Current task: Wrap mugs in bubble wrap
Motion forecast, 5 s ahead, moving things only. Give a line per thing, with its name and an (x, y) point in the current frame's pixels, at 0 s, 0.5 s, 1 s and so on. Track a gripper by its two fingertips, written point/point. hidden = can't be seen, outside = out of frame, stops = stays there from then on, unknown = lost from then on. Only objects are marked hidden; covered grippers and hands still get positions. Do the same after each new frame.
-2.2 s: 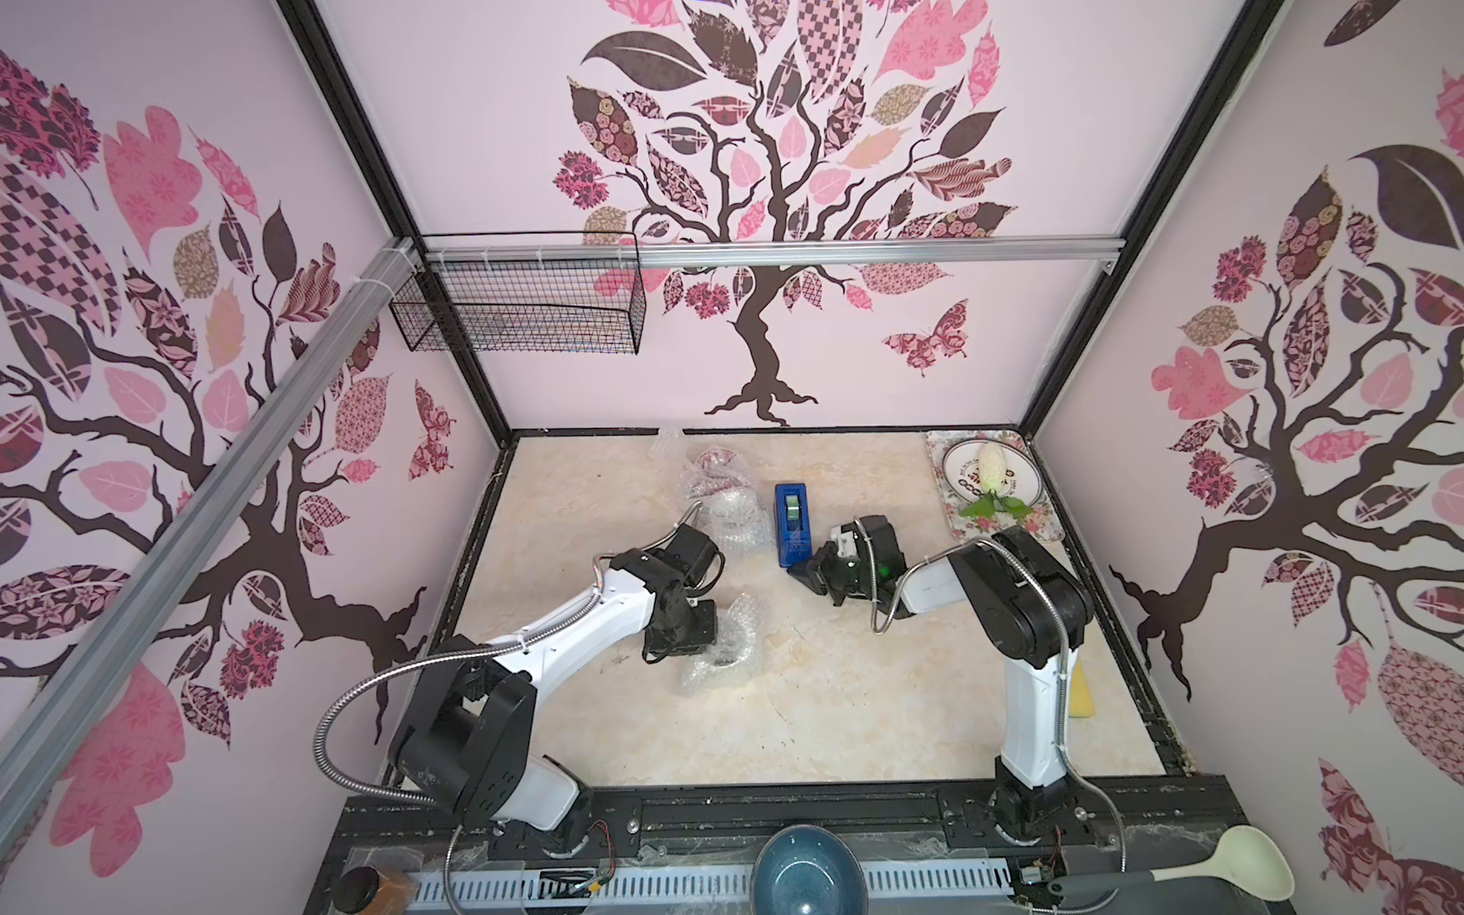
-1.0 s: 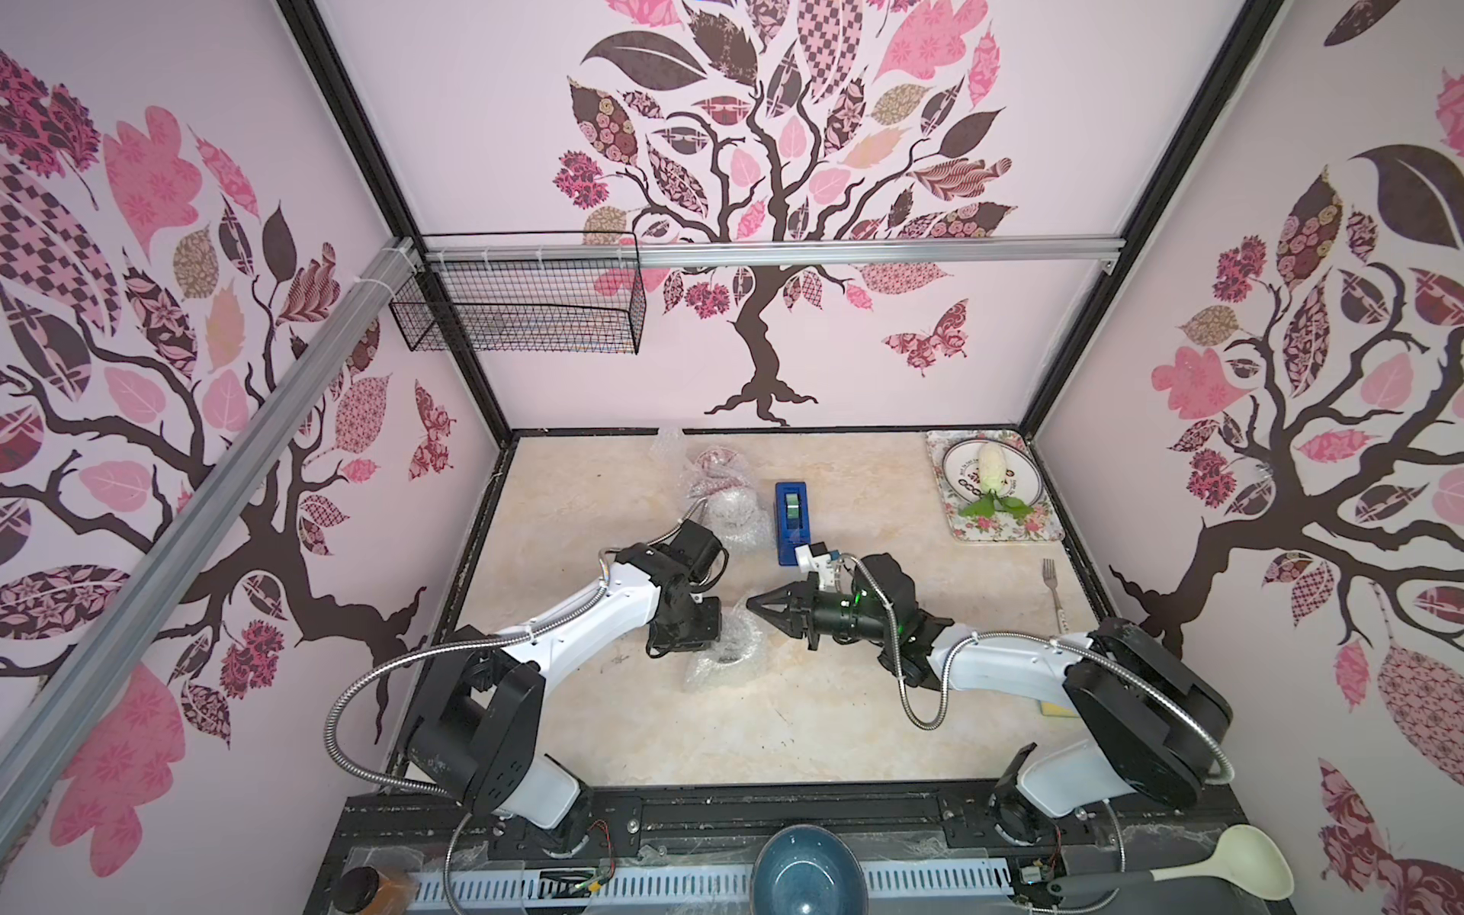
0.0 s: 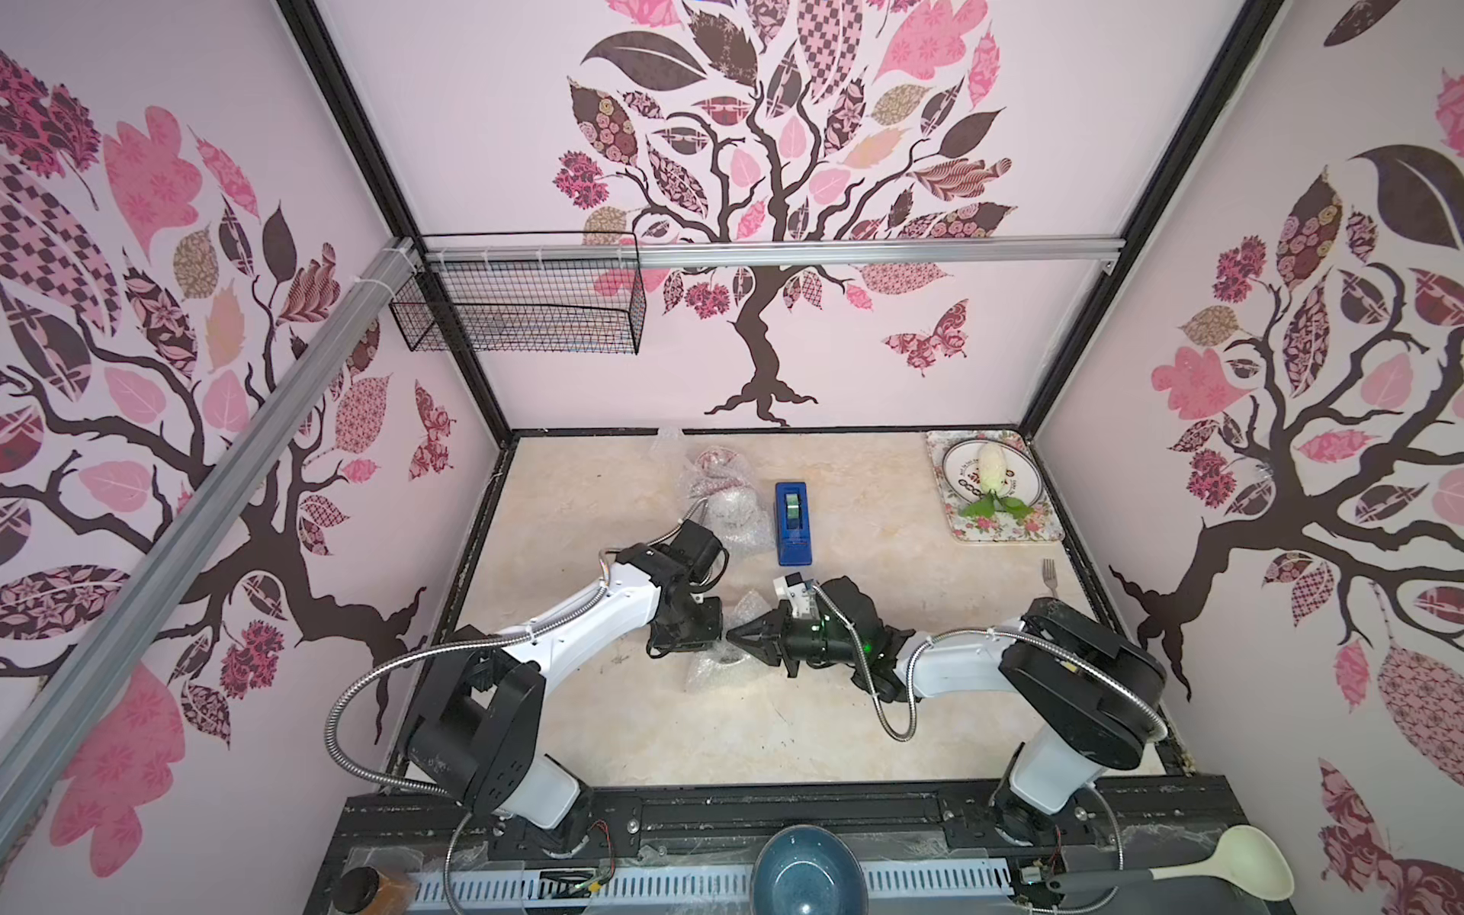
robot's left gripper: (704, 645)/(707, 645) (706, 646)/(709, 645) (694, 629)/(716, 624) (727, 618)/(728, 618) (737, 631)/(739, 631) (730, 629)/(731, 629) (735, 624)/(736, 624) (737, 615)/(738, 614) (729, 603)/(730, 603) (733, 608)/(734, 608) (703, 555)/(708, 553)

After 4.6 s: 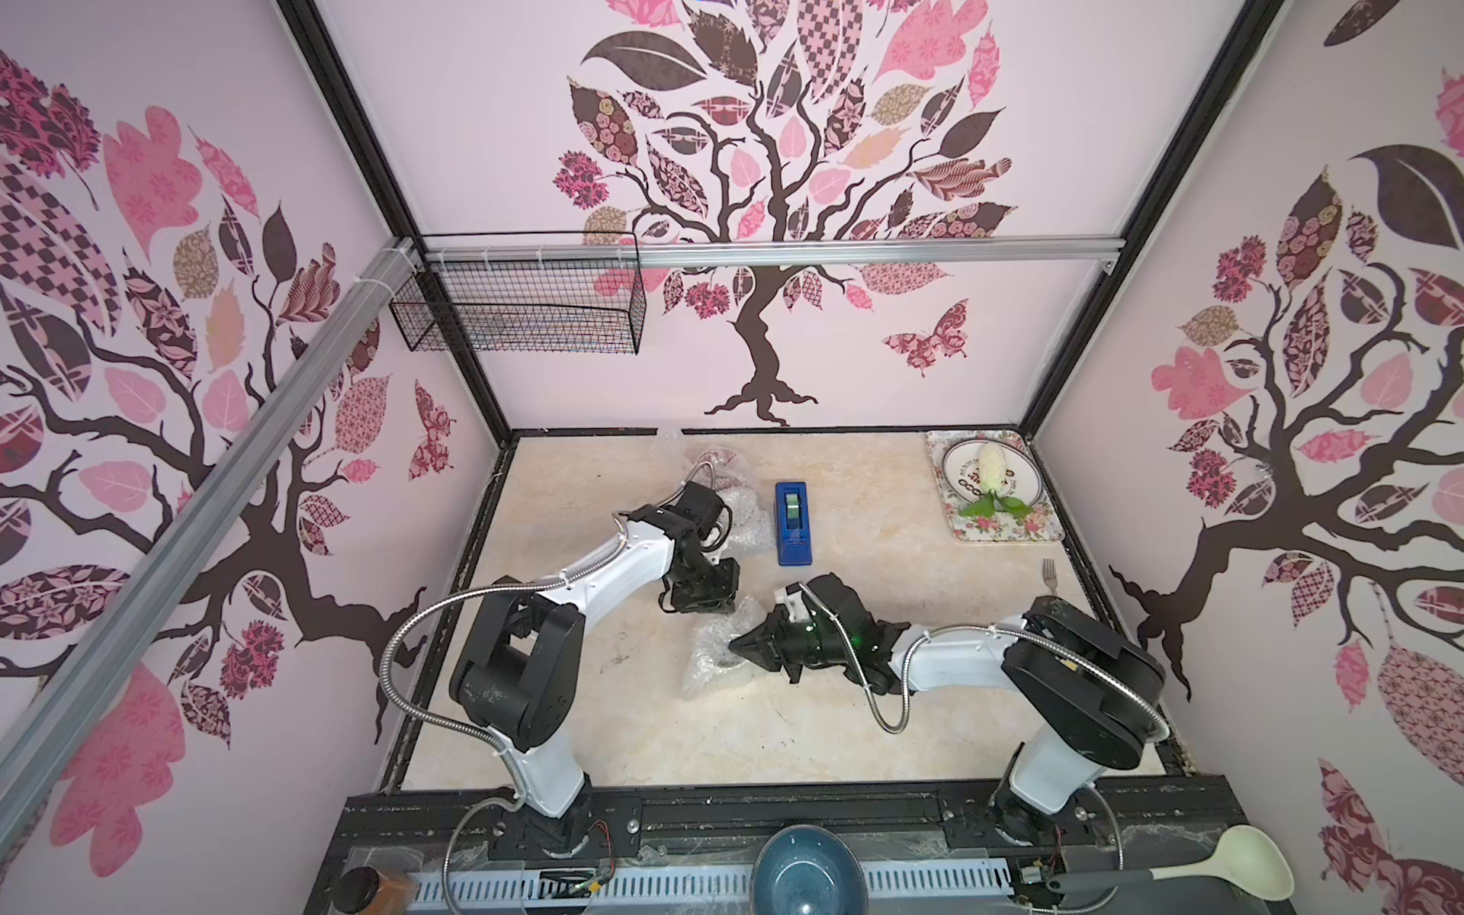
robot's left gripper: (730, 608)/(731, 608) (717, 582)/(718, 582) (738, 649)/(739, 648) (731, 666)/(732, 665) (736, 664)/(737, 663) (736, 668)/(737, 668) (738, 670)/(739, 669) (734, 665)/(735, 665) stops
robot's right gripper: (729, 647)/(729, 647) (729, 647)/(729, 648) (729, 649)/(729, 649) (729, 649)/(729, 649) (727, 649)/(727, 649) (726, 650)/(727, 651) (725, 640)/(736, 655) (730, 626)/(747, 646) (727, 622)/(748, 650) stops

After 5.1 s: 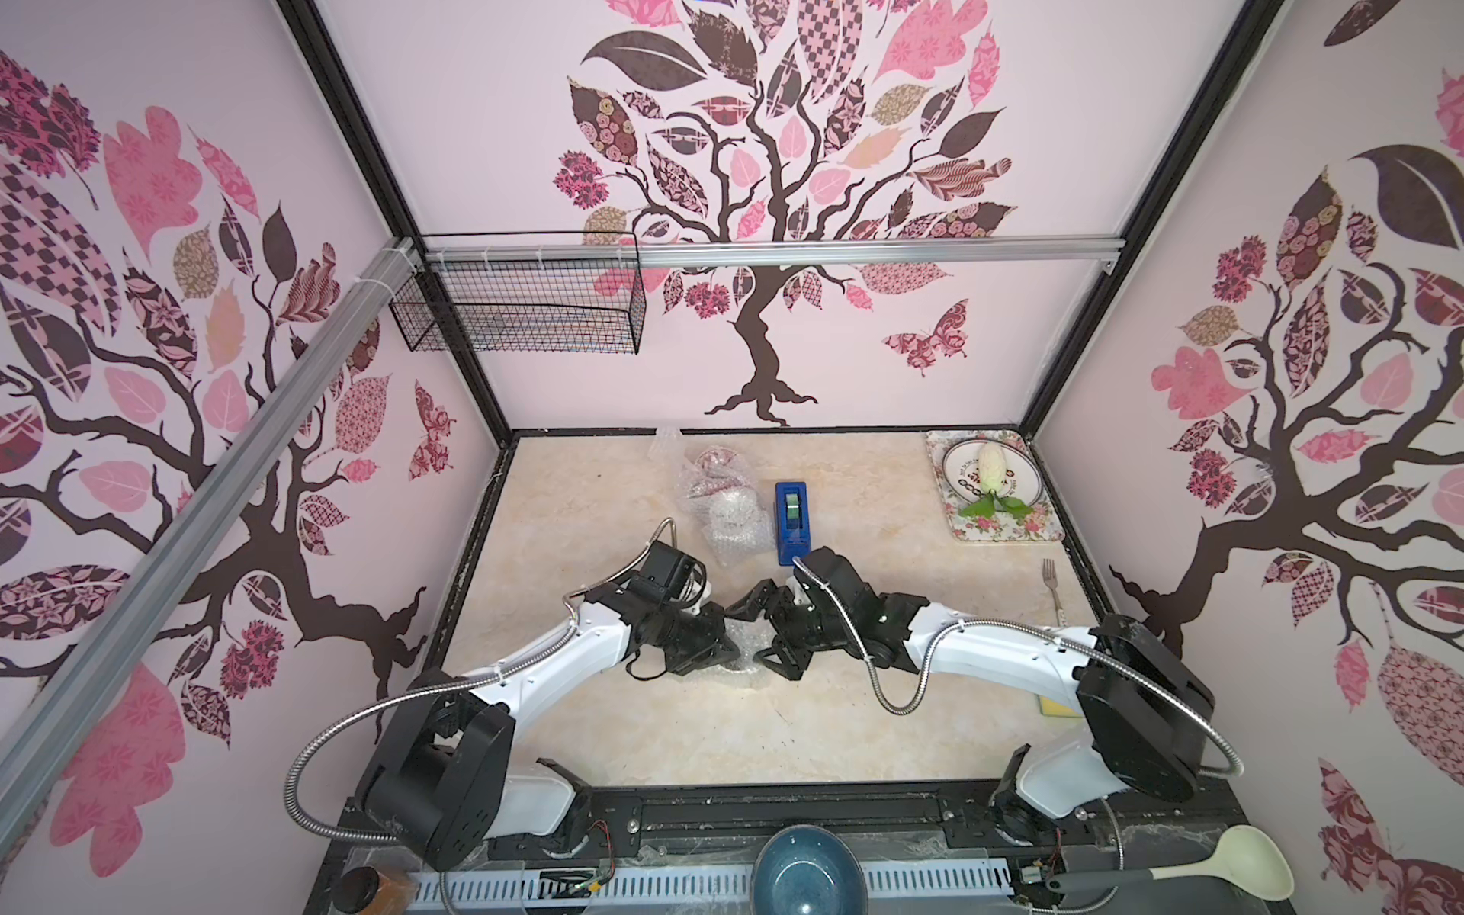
robot's left gripper: (737, 656)/(738, 655) (740, 650)/(741, 649) (731, 635)/(732, 635) (676, 602)/(683, 596) (701, 645)/(702, 644) (704, 649)/(705, 649) (709, 647)/(710, 646) (709, 650)/(710, 650) (715, 637)/(716, 636) (722, 655)/(723, 654) (729, 654)/(730, 653)
robot's right gripper: (723, 615)/(751, 655) (719, 614)/(744, 655) (724, 619)/(748, 659) (722, 613)/(745, 654) (714, 605)/(736, 648) (696, 627)/(720, 669) (705, 617)/(729, 659) stops

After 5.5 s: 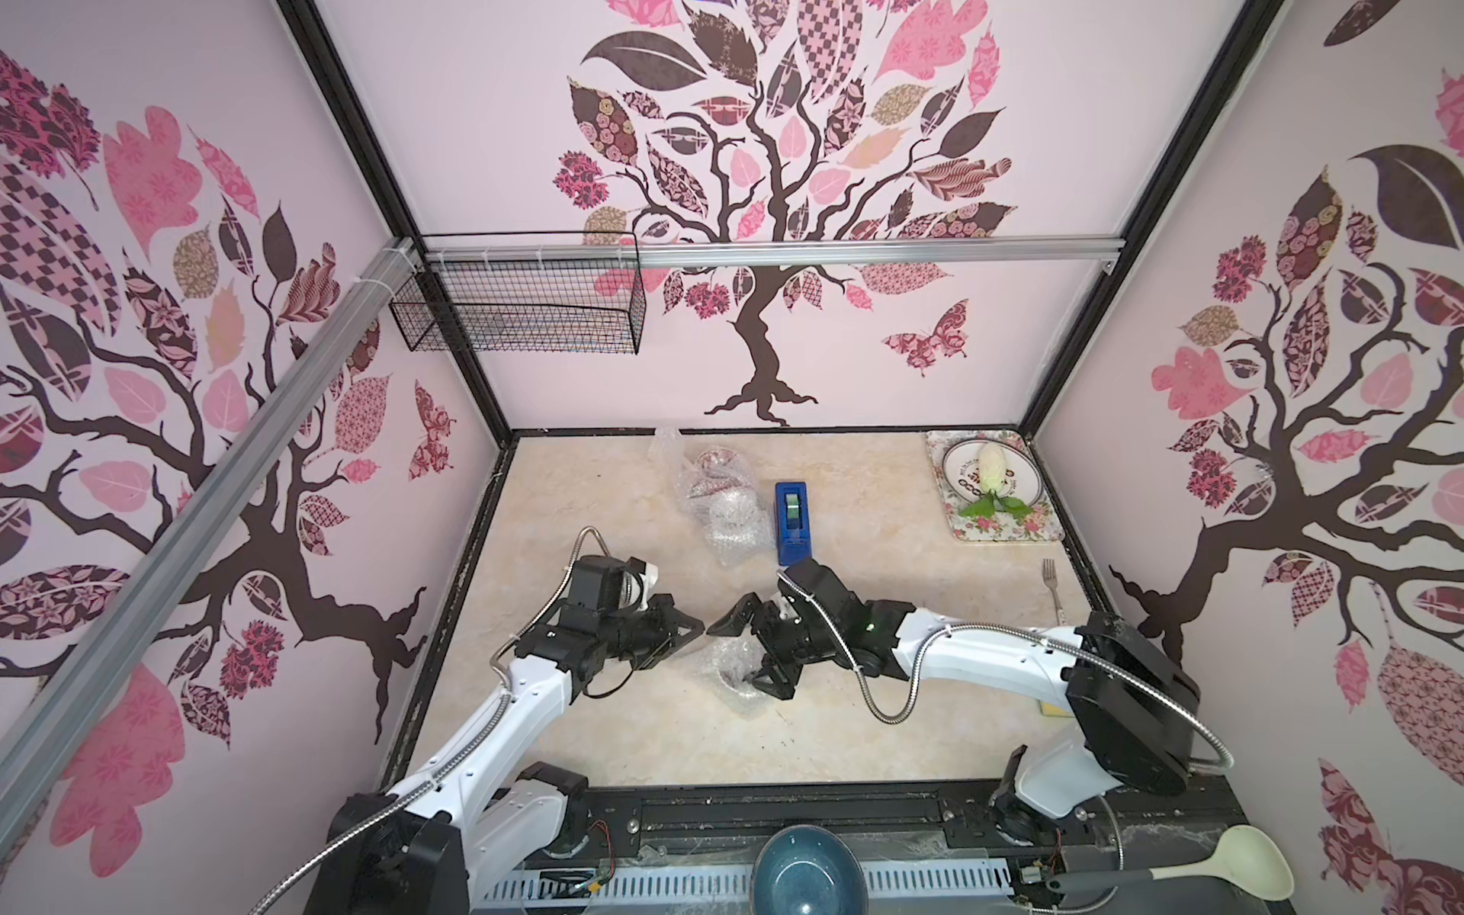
robot's left gripper: (704, 630)/(705, 629) (715, 633)/(717, 632) (750, 665)/(750, 664) (748, 674)/(749, 673) (752, 683)/(755, 681) (755, 705)/(758, 704) (748, 708)/(751, 707) (741, 704)/(742, 704) (694, 641)/(700, 638) (710, 624)/(723, 620) (722, 654)/(734, 652)

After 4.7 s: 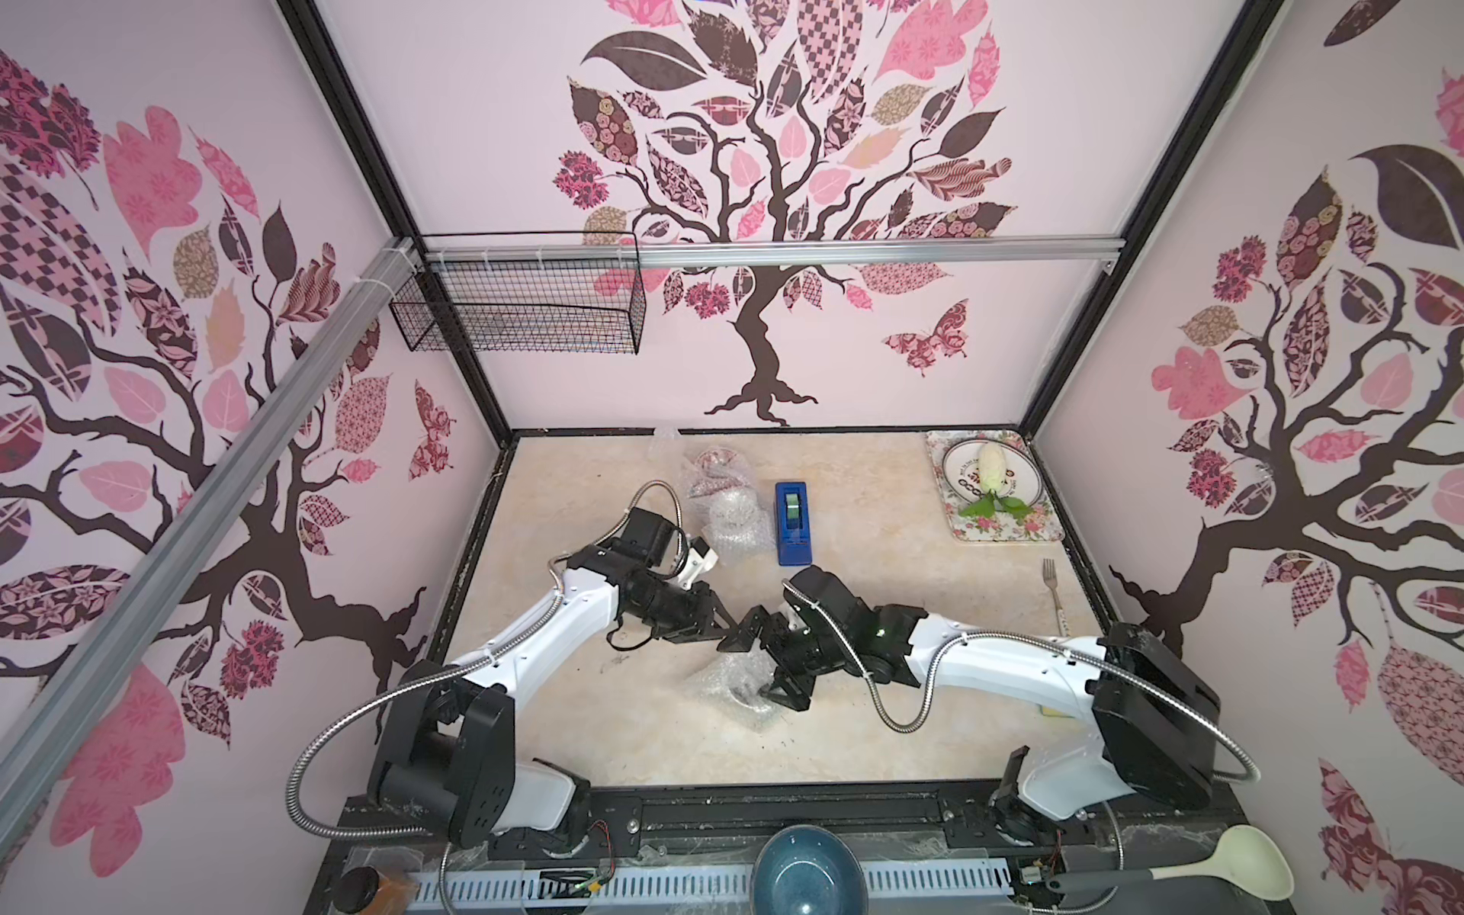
bubble-wrapped mug: (741, 682) (743, 684) (746, 682) (748, 680) (750, 679) (750, 677) (750, 675) (750, 671) (748, 665) (749, 658) (750, 651)
robot's left gripper: (723, 634)/(736, 631) (721, 663)/(732, 661) (724, 679)/(732, 678) (729, 680)/(732, 680) (729, 676)/(730, 676) (730, 676)/(732, 676) (728, 666)/(729, 665) (724, 660)/(726, 659) stops
robot's right gripper: (718, 648)/(755, 689) (717, 646)/(755, 687) (717, 648)/(757, 688) (723, 648)/(764, 688) (730, 646)/(768, 690) (734, 643)/(770, 691) (734, 637)/(769, 688) (743, 656)/(781, 708) (760, 597)/(760, 597) (764, 656)/(764, 656) (769, 669)/(769, 669)

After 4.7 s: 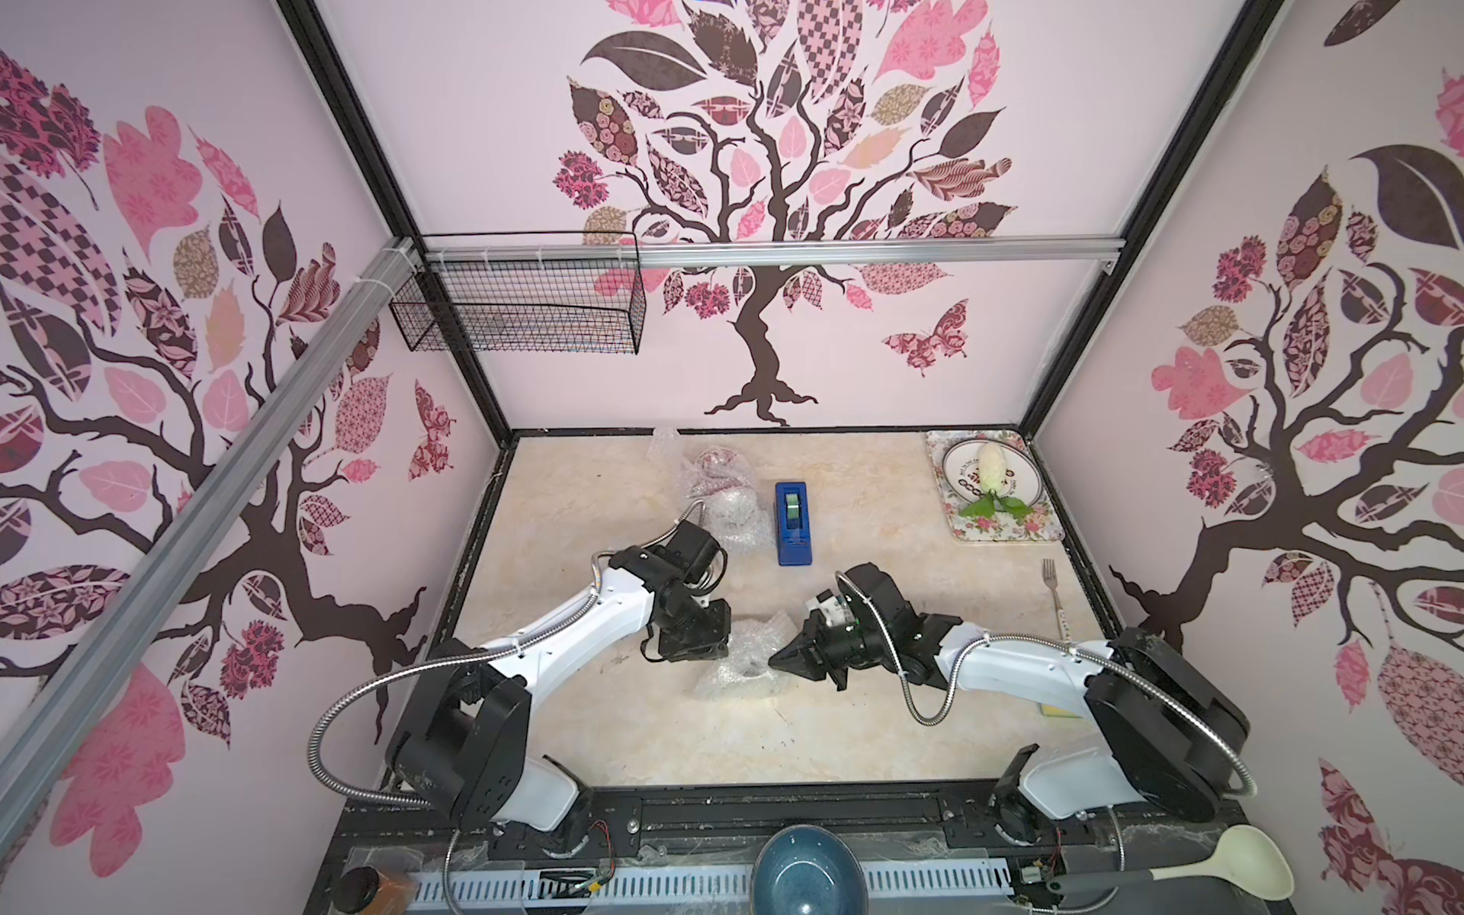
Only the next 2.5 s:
bubble-wrapped mug: (750, 654) (750, 650) (748, 644) (717, 623) stops
robot's left gripper: (721, 654)/(722, 654) (719, 652)/(720, 652) (717, 649)/(719, 648) (686, 629)/(687, 628) (653, 596)/(699, 579) (527, 555)/(581, 535)
robot's right gripper: (768, 664)/(768, 664) (773, 676)/(773, 676) (765, 673)/(765, 674) (775, 650)/(788, 662) (821, 587)/(853, 610) (940, 575)/(998, 583)

